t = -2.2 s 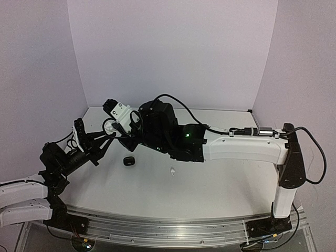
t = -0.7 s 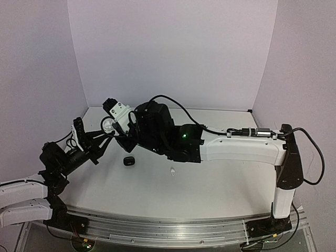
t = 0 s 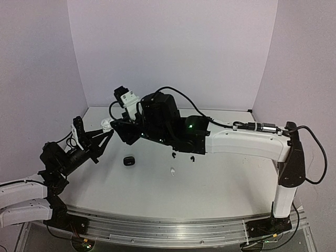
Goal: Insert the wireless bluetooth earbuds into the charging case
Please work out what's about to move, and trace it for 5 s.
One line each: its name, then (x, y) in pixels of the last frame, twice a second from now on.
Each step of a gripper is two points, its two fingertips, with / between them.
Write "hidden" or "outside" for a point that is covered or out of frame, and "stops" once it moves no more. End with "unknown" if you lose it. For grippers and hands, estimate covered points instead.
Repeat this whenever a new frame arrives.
white charging case: (108, 125) (108, 125) (108, 125) (108, 124) (108, 124) (108, 124) (108, 124) (108, 124) (106, 118) (105, 114) (103, 113)
robot's left gripper: (107, 130)/(110, 133) (104, 129)/(108, 131) (105, 129)/(109, 132) (105, 129)/(109, 132) (105, 130)/(109, 132) (106, 130)/(109, 132) (106, 130)/(109, 132) (106, 129)/(109, 132) (104, 124)/(108, 126) (104, 118)/(107, 121) (103, 116)/(106, 119)
robot's right gripper: (113, 123)/(124, 115) (150, 139)/(166, 140) (165, 165)/(178, 165) (170, 168)/(177, 168) (170, 171)/(176, 171) (171, 171)/(176, 171) (172, 171)/(175, 170) (159, 150)/(162, 150) (113, 95)/(115, 95) (100, 91)/(102, 90) (98, 102)/(100, 101)

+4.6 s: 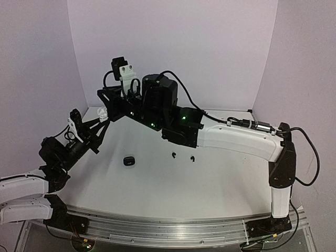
white charging case: (104, 114) (103, 113) (103, 113) (103, 113) (103, 113) (104, 113) hidden (121, 137) (124, 141) (124, 128) (124, 114)
robot's left gripper: (103, 118)/(107, 121) (103, 116)/(106, 119) (102, 116)/(106, 119) (103, 116)/(106, 119) (103, 117)/(106, 119) (105, 120)/(109, 122) (109, 125)/(112, 128) (118, 139)/(120, 145) (121, 142)/(124, 148) (121, 130)/(123, 133) (123, 117)/(122, 117)
robot's right gripper: (99, 92)/(102, 91) (98, 103)/(100, 102) (99, 107)/(101, 106) (99, 111)/(101, 110) (98, 114)/(105, 110) (95, 113)/(105, 106) (95, 112)/(106, 103) (118, 92)/(128, 92) (119, 138)/(127, 136) (125, 116)/(141, 113) (125, 115)/(135, 110)

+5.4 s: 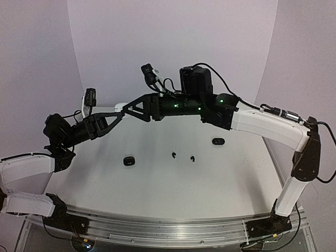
white charging case: (122, 110) (122, 110) (134, 108) (186, 125) (194, 142) (195, 142) stops
robot's left gripper: (122, 115)/(121, 115) (122, 115)/(120, 115) (122, 117)/(121, 117) (115, 124)/(123, 125) (115, 125)/(123, 126) (115, 125)/(123, 126) (115, 125)/(123, 126) (116, 128)/(126, 132) (123, 142)/(128, 155) (126, 156)/(125, 172) (128, 159)/(127, 169)
robot's right gripper: (123, 110)/(130, 107) (122, 113)/(124, 112) (135, 109)/(137, 109) (184, 125)/(187, 126) (196, 142)/(198, 143) (195, 141)/(201, 143) (195, 140)/(202, 143) (193, 129)/(203, 133) (188, 103)/(203, 106) (183, 116)/(198, 116) (178, 116)/(193, 115)

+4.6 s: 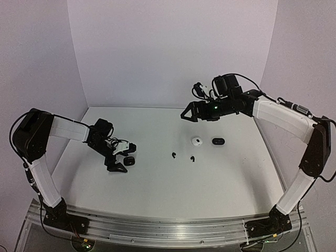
black charging case: (129, 161) (130, 158) (130, 156) (132, 136) (133, 136) (132, 136) (138, 114) (137, 100) (133, 103) (134, 103) (134, 107)
robot's left gripper: (127, 156)/(126, 172) (129, 160)/(127, 169) (129, 159)/(128, 167) (130, 128)/(129, 140) (131, 130)/(130, 142) (131, 130)/(131, 142) (130, 112)/(130, 137) (136, 113)/(133, 123) (138, 110)/(136, 119) (136, 108)/(134, 117) (135, 109)/(134, 113)
robot's right gripper: (182, 116)/(197, 116) (178, 116)/(193, 115) (177, 116)/(193, 117) (149, 132)/(163, 133) (131, 136)/(141, 136) (132, 136)/(134, 136) (137, 129)/(139, 128) (137, 103)/(138, 100) (134, 105)/(136, 102) (134, 105)/(136, 102) (134, 109)/(136, 106)

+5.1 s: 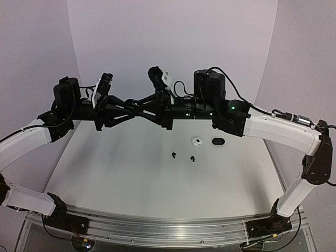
black charging case: (134, 108) (135, 110) (135, 111) (136, 114) (136, 113) (129, 116) (114, 118) (105, 124) (105, 125) stops
robot's left gripper: (135, 109)/(134, 114) (135, 112)/(134, 116) (135, 114)/(135, 119) (135, 118)/(134, 122) (136, 115)/(136, 118) (128, 121)/(130, 123) (113, 125)/(116, 126) (105, 129)/(109, 131) (105, 132)/(109, 134) stops
robot's right gripper: (134, 110)/(135, 107) (133, 111)/(138, 103) (135, 112)/(141, 105) (140, 105)/(145, 101) (141, 103)/(148, 99) (149, 90)/(158, 92) (176, 128)/(191, 130) (186, 150)/(200, 149) (189, 157)/(198, 155) (189, 157)/(196, 156) (190, 159)/(196, 158)

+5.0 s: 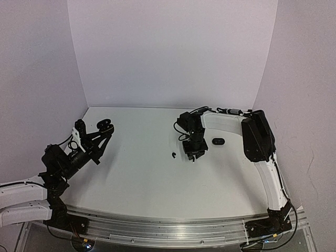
black charging case: (106, 128) (106, 128) (105, 127) (104, 119) (103, 114) (104, 115) (105, 116) (107, 117) stops
black earbud: (193, 159) (182, 145) (173, 133) hidden hidden hidden hidden hidden hidden hidden hidden
robot's left gripper: (105, 132)/(109, 134) (106, 132)/(109, 135) (105, 131)/(109, 134) (103, 126)/(107, 129) (103, 117)/(107, 120) (106, 119)/(109, 122) (107, 120)/(110, 124) stops
robot's right gripper: (190, 159)/(196, 158) (192, 159)/(194, 158) (166, 130)/(168, 129) (120, 92)/(122, 92) (107, 109)/(109, 107) (105, 111)/(106, 108) (106, 111)/(107, 108) (108, 115)/(109, 112) (110, 114)/(111, 112) stops

